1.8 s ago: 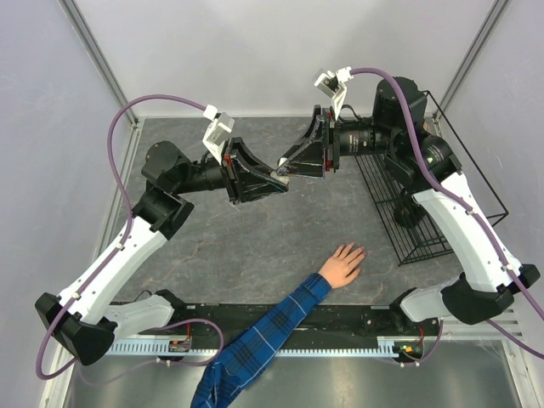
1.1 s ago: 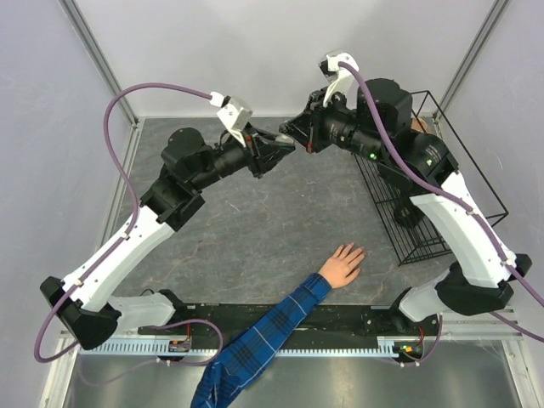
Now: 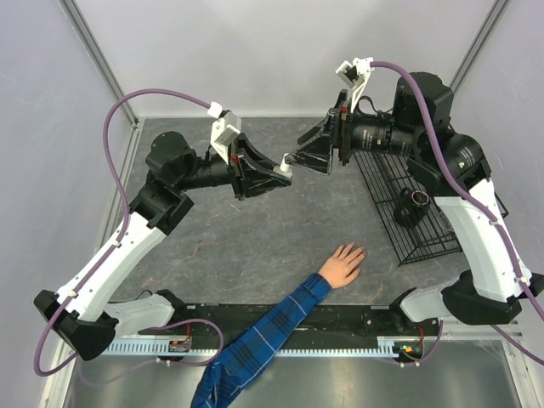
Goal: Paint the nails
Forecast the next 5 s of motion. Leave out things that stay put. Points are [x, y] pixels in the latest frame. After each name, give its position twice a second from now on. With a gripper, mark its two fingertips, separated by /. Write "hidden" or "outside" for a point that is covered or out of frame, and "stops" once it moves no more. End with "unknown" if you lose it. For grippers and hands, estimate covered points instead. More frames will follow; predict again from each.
nail polish bottle with white cap: [284, 167] [280, 171] [282, 170] [284, 153] [286, 137] [276, 156] [279, 168] [282, 168] [296, 131] [295, 135] [277, 145]
robot's left gripper: [291, 175]/[291, 179] [287, 181]/[286, 185] [288, 178]/[288, 182] [294, 132]/[297, 135] [297, 135]/[301, 138] [281, 162]/[282, 166] [287, 179]/[286, 183] [290, 176]/[289, 180] [299, 134]/[301, 138] [311, 131]/[315, 134] [283, 151]/[286, 154]
robot's right gripper: [287, 156]/[298, 140] [282, 165]/[283, 156] [281, 157]/[281, 156] [285, 115]/[285, 115] [281, 128]/[313, 120] [291, 150]/[304, 135] [280, 161]/[280, 151] [280, 157]/[279, 154] [290, 115]/[290, 115] [302, 121]/[313, 119] [291, 138]/[315, 127]

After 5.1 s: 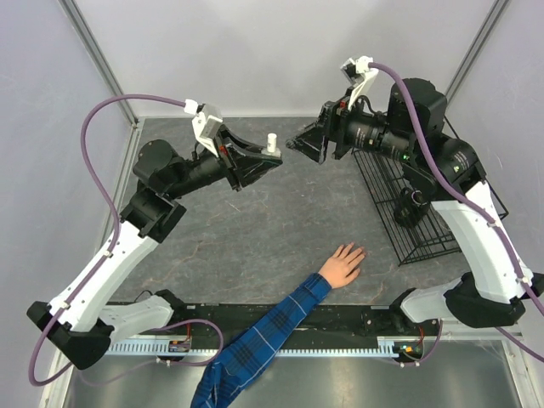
nail polish bottle with white cap: [271, 147] [282, 165] [288, 146] [299, 136] [289, 160] [282, 172] [280, 160] [277, 155] [280, 176] [281, 170] [285, 141]
robot's left gripper: [280, 155]/[282, 159] [290, 178]/[290, 182] [296, 145]/[298, 147] [309, 142]/[312, 145] [296, 175]/[297, 179] [291, 183]/[290, 187] [286, 160]/[288, 163] [286, 168]/[287, 171] [288, 185]/[287, 188] [288, 178]/[288, 181] [291, 143]/[294, 146]
robot's right gripper: [288, 141]/[305, 129] [275, 162]/[277, 156] [282, 127]/[282, 127] [294, 129]/[307, 125] [282, 151]/[297, 139] [275, 169]/[278, 162] [272, 144]/[276, 142] [281, 142]/[296, 134] [276, 176]/[280, 167] [277, 164]/[278, 161] [281, 130]/[286, 129]

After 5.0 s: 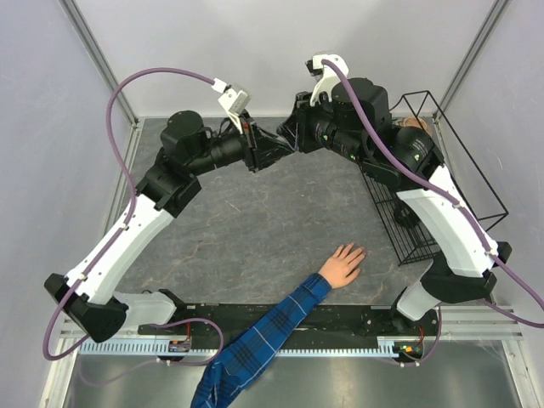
nail polish bottle with white cap: [285, 139] [289, 164] [286, 174] [283, 173] [278, 136] [281, 145] [283, 170] [283, 176] [284, 174] [284, 172] [288, 166]
robot's left gripper: [290, 143]/[292, 146] [292, 169]/[293, 172] [291, 188]/[290, 191] [289, 181]/[289, 185] [285, 141]/[287, 144] [286, 158]/[288, 162] [289, 179]/[290, 184] [289, 184]/[289, 189] [290, 183]/[289, 188] [289, 182]/[289, 186] [258, 143]/[271, 160]
robot's right gripper: [279, 130]/[284, 128] [292, 141]/[303, 137] [277, 166]/[281, 158] [280, 162]/[281, 160] [274, 122]/[277, 121] [291, 136]/[303, 130] [287, 168]/[291, 158] [285, 168]/[287, 161] [284, 167]/[286, 161] [284, 162]/[284, 162] [294, 150]/[294, 150]

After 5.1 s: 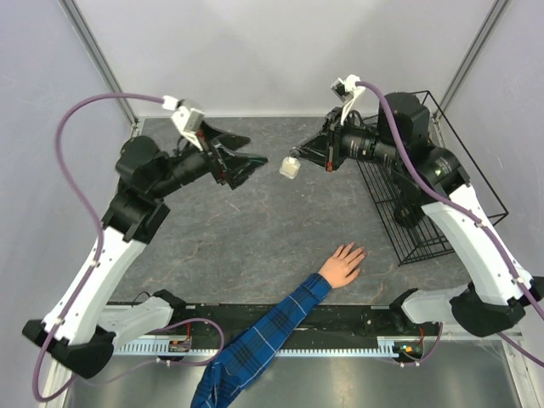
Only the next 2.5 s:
robot's left gripper: [252, 140]/[267, 157] [216, 136]/[238, 145] [216, 146]/[237, 152] [214, 149]/[234, 154] [218, 148]/[238, 153] [214, 143]/[234, 149]
robot's right gripper: [296, 150]/[296, 150] [321, 178]/[321, 178] [318, 177]/[318, 177] [313, 185]/[313, 185] [309, 188]/[311, 188] [300, 183]/[323, 179]

